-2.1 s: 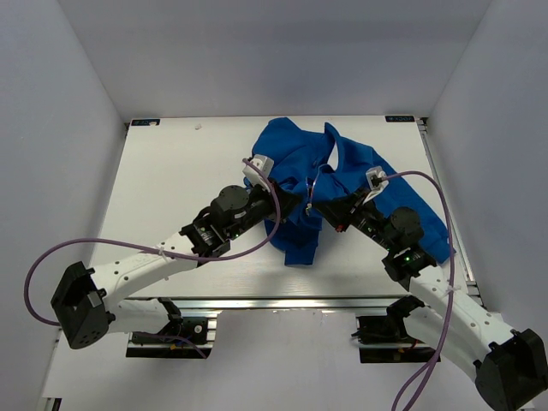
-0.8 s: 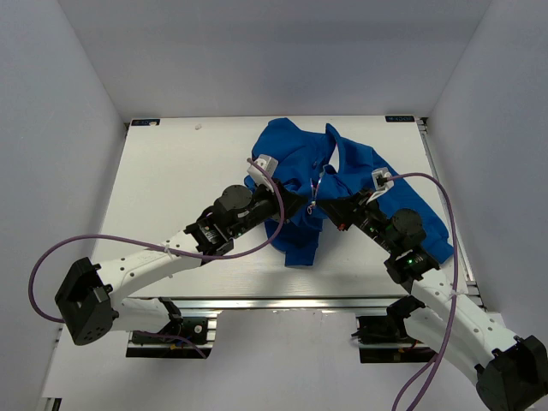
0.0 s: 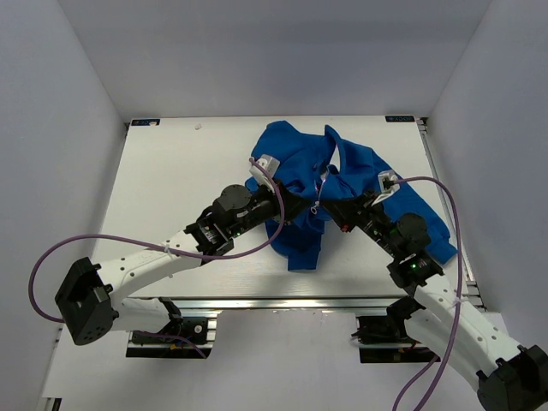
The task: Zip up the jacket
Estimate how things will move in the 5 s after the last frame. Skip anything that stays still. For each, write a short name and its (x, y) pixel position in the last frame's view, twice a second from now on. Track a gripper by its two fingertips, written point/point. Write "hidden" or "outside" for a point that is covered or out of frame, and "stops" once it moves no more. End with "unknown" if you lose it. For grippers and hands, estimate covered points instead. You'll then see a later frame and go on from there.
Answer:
robot's left gripper: (311, 200)/(311, 201) (313, 205)/(314, 206) (304, 200)/(305, 200) (301, 195)/(301, 195) (293, 182)/(293, 182) (293, 179)/(294, 180) (294, 179)/(294, 180) (295, 180)/(295, 180) (295, 181)/(296, 181) (298, 187)/(298, 188) (296, 194)/(296, 194)
robot's right gripper: (321, 199)/(321, 199) (324, 201)/(324, 201) (320, 200)/(320, 200) (313, 192)/(313, 192) (310, 186)/(310, 186) (308, 185)/(308, 185) (307, 183)/(307, 183) (308, 180)/(308, 180) (307, 179)/(307, 179) (309, 178)/(309, 178) (308, 183)/(308, 183)

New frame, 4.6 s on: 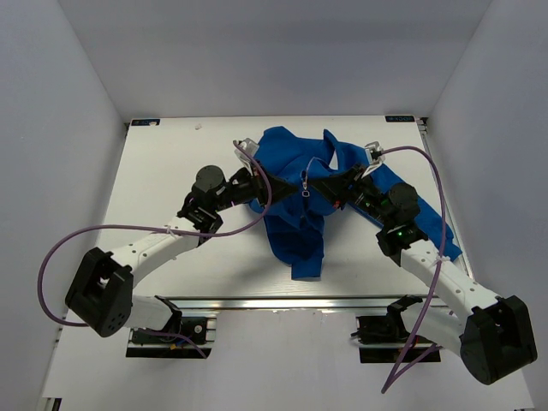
robot's left gripper: (298, 188)/(298, 188) (294, 198)/(295, 199) (291, 217)/(292, 217) (288, 226)/(288, 226) stops
robot's right gripper: (309, 178)/(309, 178) (308, 188)/(308, 188) (302, 206)/(312, 204) (293, 223)/(315, 215) (314, 226)/(341, 215) (296, 247)/(315, 223) (288, 245)/(297, 226) (292, 232)/(299, 219) (290, 232)/(296, 223) (288, 234)/(295, 222) (287, 241)/(297, 222)

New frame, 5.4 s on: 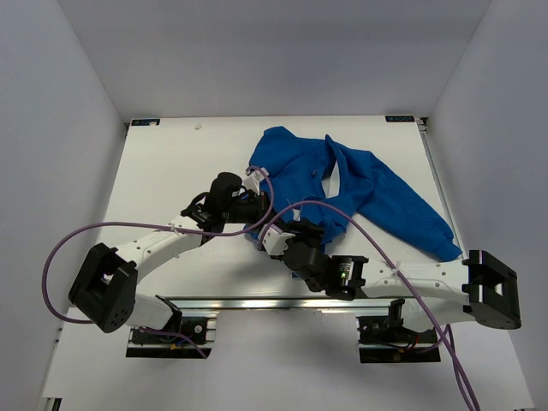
robot's left gripper: (289, 229)/(289, 229) (289, 229)/(289, 229) (289, 229)/(289, 229) (289, 229)/(289, 229) (289, 228)/(290, 228) (281, 233)/(291, 233) (264, 218)/(284, 226) (268, 202)/(292, 221) (272, 200)/(292, 219) (281, 203)/(295, 219) (284, 208)/(292, 218)
robot's right gripper: (292, 234)/(302, 218) (293, 231)/(304, 217) (292, 231)/(296, 226) (293, 228)/(293, 228) (295, 220)/(295, 220) (294, 220)/(294, 220) (295, 213)/(295, 213) (293, 203)/(293, 203) stops

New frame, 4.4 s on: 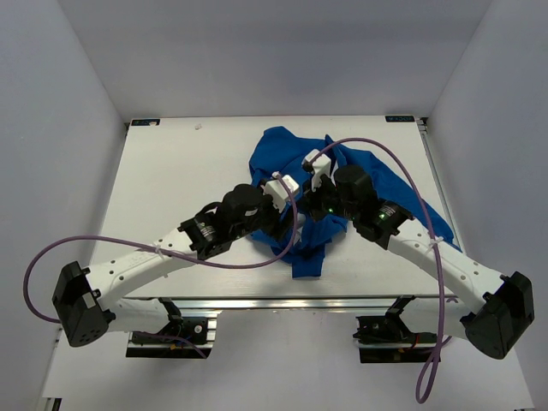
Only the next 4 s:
robot's left gripper: (280, 203)/(296, 221) (282, 207)/(294, 220) (289, 212)/(289, 212) (285, 212)/(285, 212) (267, 228)/(267, 228) (259, 244)/(259, 244) (255, 243)/(260, 246) (236, 239)/(263, 247) (195, 195)/(221, 183)
robot's right gripper: (295, 202)/(295, 202) (295, 202)/(295, 202) (296, 202)/(296, 202) (297, 191)/(297, 191) (309, 159)/(309, 159) (332, 120)/(332, 120) (328, 109)/(331, 108) (331, 111)/(357, 109) (359, 163)/(387, 170)

